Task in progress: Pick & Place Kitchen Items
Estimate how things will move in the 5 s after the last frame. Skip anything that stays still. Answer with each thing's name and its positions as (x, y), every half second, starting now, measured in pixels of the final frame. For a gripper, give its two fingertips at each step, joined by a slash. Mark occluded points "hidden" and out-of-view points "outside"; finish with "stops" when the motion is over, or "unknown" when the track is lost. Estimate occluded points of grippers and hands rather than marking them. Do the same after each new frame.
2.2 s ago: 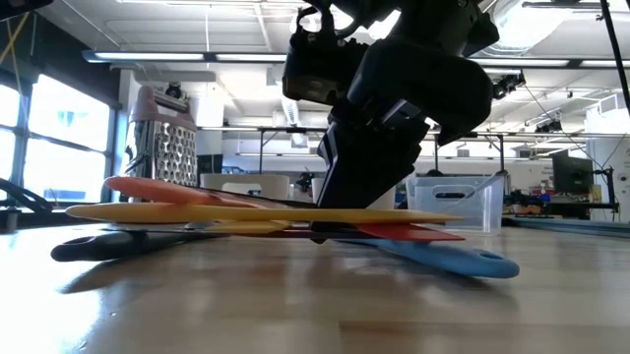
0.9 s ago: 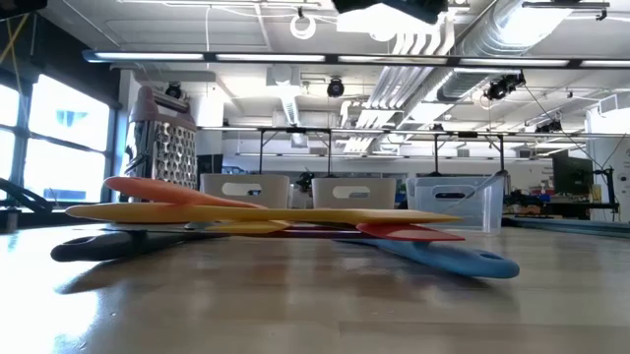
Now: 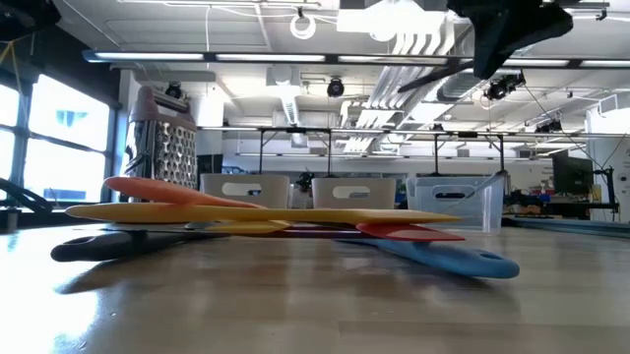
dark purple long-handled utensil: (463, 67) (468, 114) (471, 151) (468, 180) (460, 196) stops
robot's left gripper: (35, 7)/outside (75, 36)/outside (83, 40)/(56, 1) (64, 43)/outside (48, 44)/outside outside outside (37, 25)/outside (100, 125)/(142, 75) (108, 182)/(159, 138) (140, 90)/(181, 50)
robot's right gripper: (480, 80)/(482, 81) (491, 111)/(493, 112) (500, 153)/(502, 153) (485, 178)/(487, 178) (464, 181)/(477, 181) (440, 130)/(451, 133) outside/(415, 10) outside outside outside outside

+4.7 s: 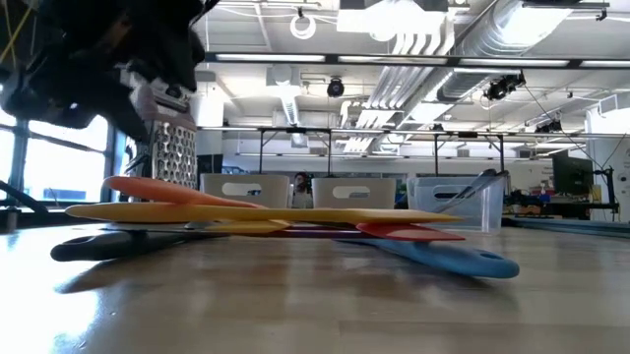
orange silicone spatula: (189, 197) (189, 197) (189, 197) (189, 197) (189, 197) (189, 197) (189, 197) (186, 199) (186, 198) (180, 198) (176, 199)
robot's left gripper: (147, 140)/(191, 91) (154, 95)/(200, 64) (180, 143)/(230, 123) (164, 155)/(213, 142) (168, 194)/(221, 184) (169, 208)/(221, 202) (173, 207)/(224, 202) (167, 222)/(216, 220) (173, 221)/(221, 219) (189, 221)/(212, 219) (198, 220)/(207, 219)

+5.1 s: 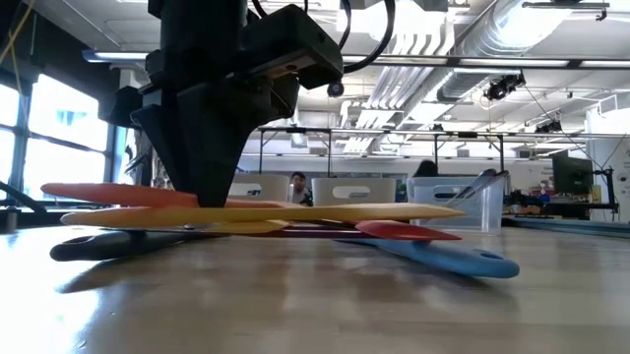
orange silicone spatula: (175, 200) (192, 188) (210, 145) (228, 72) (270, 55) (263, 70) (249, 83) (220, 129) (232, 148) (235, 155) (239, 163)
robot's left gripper: (197, 220)/(207, 219) (198, 214)/(204, 214) (233, 163)/(236, 162) (231, 77)/(233, 77) (265, 57)/(266, 57) (253, 75)/(254, 75) (249, 82)/(250, 82) (214, 131)/(215, 131) (233, 151)/(234, 150) (243, 165)/(244, 164) (243, 167)/(247, 167)

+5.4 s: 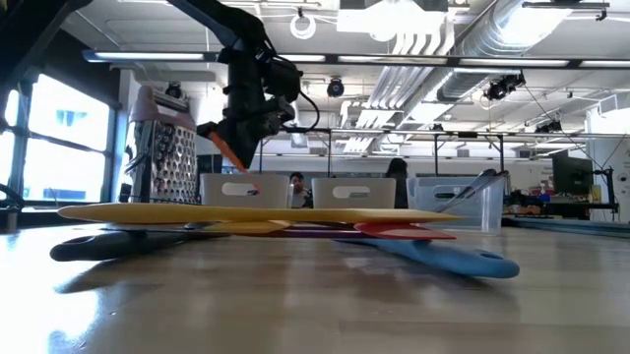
orange silicone spatula: (242, 168) (239, 174) (235, 180) stops
robot's left gripper: (243, 169)/(247, 168) (242, 165)/(246, 164) (256, 150)/(265, 145) (260, 100)/(279, 74) (231, 25)/outside outside (141, 47)/outside (163, 63)/(116, 9) (179, 130)/(146, 111) (178, 180)/(142, 173) (175, 196)/(137, 195)
robot's right gripper: outside outside outside outside outside outside/(503, 4) outside outside outside stops

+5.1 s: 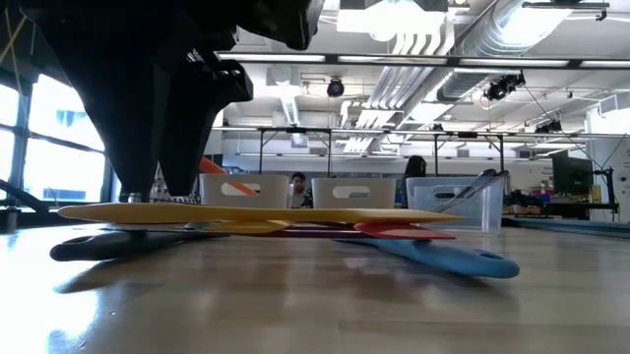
yellow silicone spatula: (258, 214) (254, 214) (251, 214) (250, 214) (250, 214) (250, 214) (250, 214) (274, 219) (270, 220) (283, 173) hidden
robot's left gripper: (177, 196)/(138, 195) (188, 196)/(150, 194) (190, 214)/(152, 215) (190, 216)/(151, 218) (192, 216)/(153, 219) (194, 219)/(156, 223) (184, 238)/(146, 246) (170, 241)/(156, 243) (162, 242)/(152, 243) (172, 212)/(162, 210) (217, 124)/(216, 121)

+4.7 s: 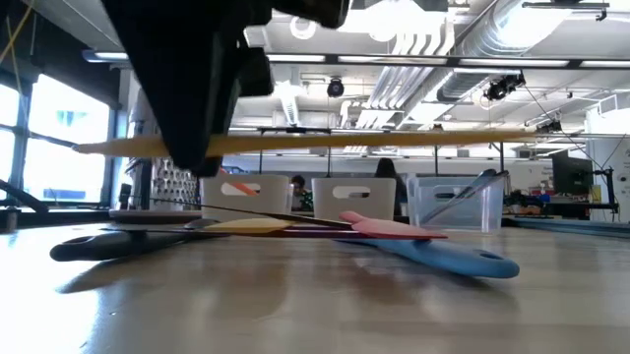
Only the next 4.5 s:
yellow silicone spatula: (295, 142) hidden hidden (296, 62) (290, 86) (251, 109) (208, 123) (229, 145) (236, 162) (239, 177)
robot's left gripper: (199, 174)/(192, 170) (256, 63)/(260, 57) outside (302, 44)/(308, 42) (291, 93)/(296, 92) (195, 105)/(201, 104) (188, 110)/(194, 110) (217, 139)/(222, 138) (226, 159)/(235, 157) (231, 164)/(240, 161)
robot's right gripper: outside outside outside outside outside outside outside outside outside outside/(545, 3)

